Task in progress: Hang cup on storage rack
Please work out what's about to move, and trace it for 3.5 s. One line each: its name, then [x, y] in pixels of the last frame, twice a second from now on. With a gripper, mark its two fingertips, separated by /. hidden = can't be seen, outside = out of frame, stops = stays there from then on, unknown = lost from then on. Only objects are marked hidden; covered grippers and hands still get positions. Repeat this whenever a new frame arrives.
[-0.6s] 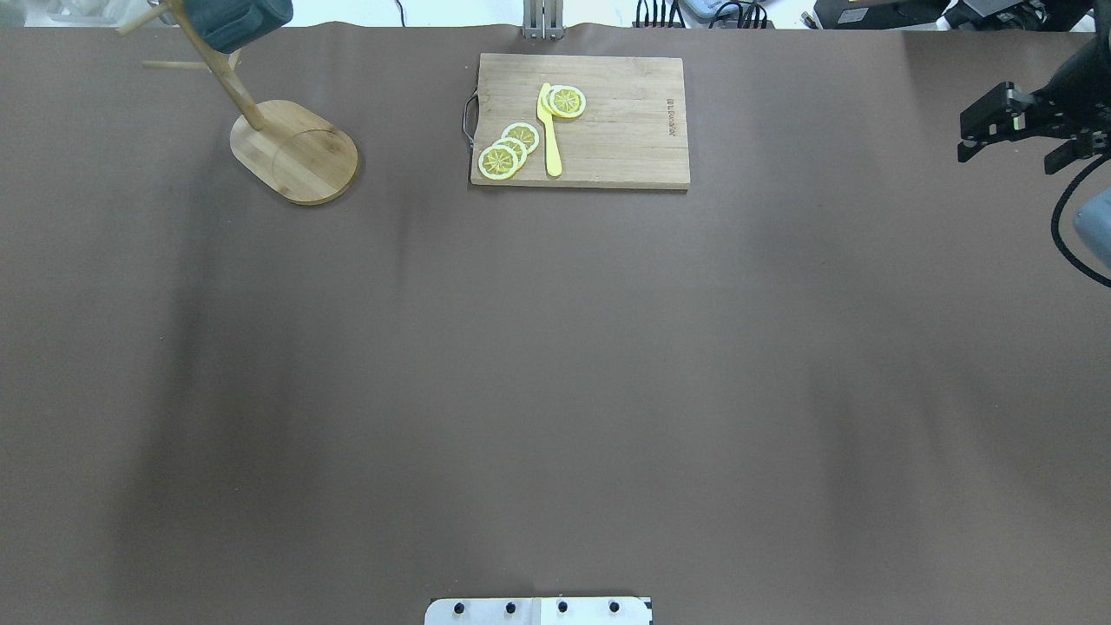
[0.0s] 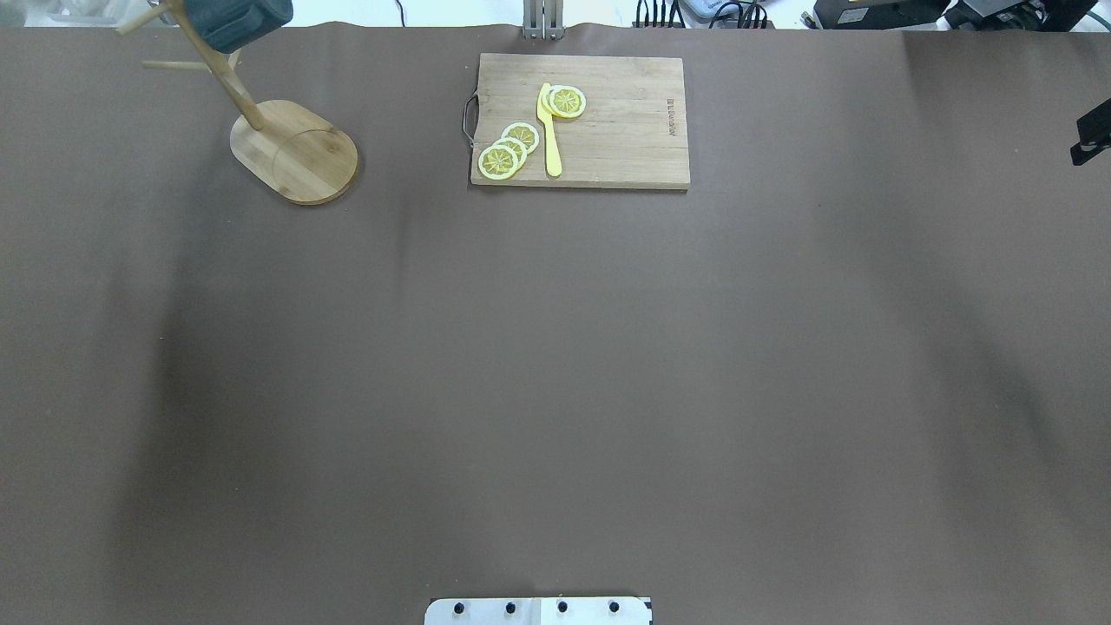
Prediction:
robot's right gripper: [1083, 154]/outside outside outside outside outside outside outside outside

